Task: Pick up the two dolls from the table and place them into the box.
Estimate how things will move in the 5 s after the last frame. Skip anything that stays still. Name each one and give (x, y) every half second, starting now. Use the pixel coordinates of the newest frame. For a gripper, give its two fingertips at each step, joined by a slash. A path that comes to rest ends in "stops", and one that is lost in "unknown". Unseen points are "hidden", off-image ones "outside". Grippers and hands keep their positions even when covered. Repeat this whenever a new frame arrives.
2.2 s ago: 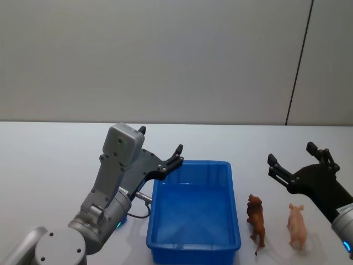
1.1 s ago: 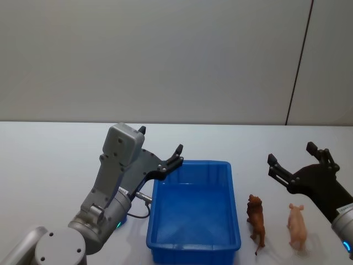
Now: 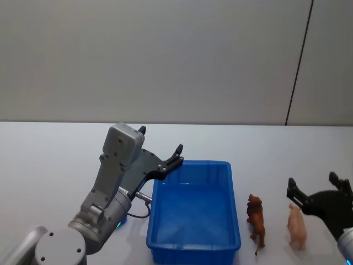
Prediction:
pink toy pig: (297, 226) (297, 226) (297, 226) (294, 224) (290, 207) (271, 187) (234, 193) (193, 223) (178, 226) stops
robot's right gripper: (290, 181)/(328, 175) (285, 204)/(322, 200) (281, 221)/(315, 218) (281, 230)/(300, 229) (282, 218)/(295, 216) (265, 194)/(279, 191) (232, 184)/(244, 179) (188, 193)/(212, 178) (180, 199)/(210, 180) (203, 197)/(236, 182) (237, 202)/(272, 191)

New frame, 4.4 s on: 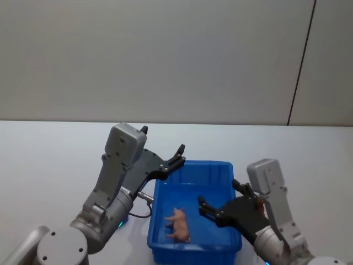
brown toy lion: (256, 220) (256, 220) (256, 220) (256, 220) (256, 216) (256, 209) (236, 209) (210, 209) (185, 210) stops
robot's right gripper: (198, 197)/(230, 181) (233, 200)/(267, 189) (250, 211)/(285, 202) (248, 222)/(282, 212) (244, 225)/(268, 218) (250, 217)/(261, 214) (247, 191)/(258, 188) (220, 183)/(231, 179) (202, 190)/(226, 181) (220, 188)/(255, 178) (249, 185)/(286, 177)

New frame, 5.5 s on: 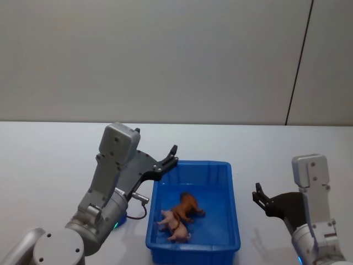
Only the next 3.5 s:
small rounded blue toy: (117, 214) (117, 214) (117, 214) (117, 214) (117, 214) (120, 213) (125, 197) (131, 182)
robot's left gripper: (135, 130)/(171, 146) (117, 146)/(152, 158) (103, 167)/(137, 177) (100, 183)/(133, 191) (103, 193)/(132, 200) (111, 201)/(125, 204) (115, 199)/(123, 201) (124, 176)/(129, 177)

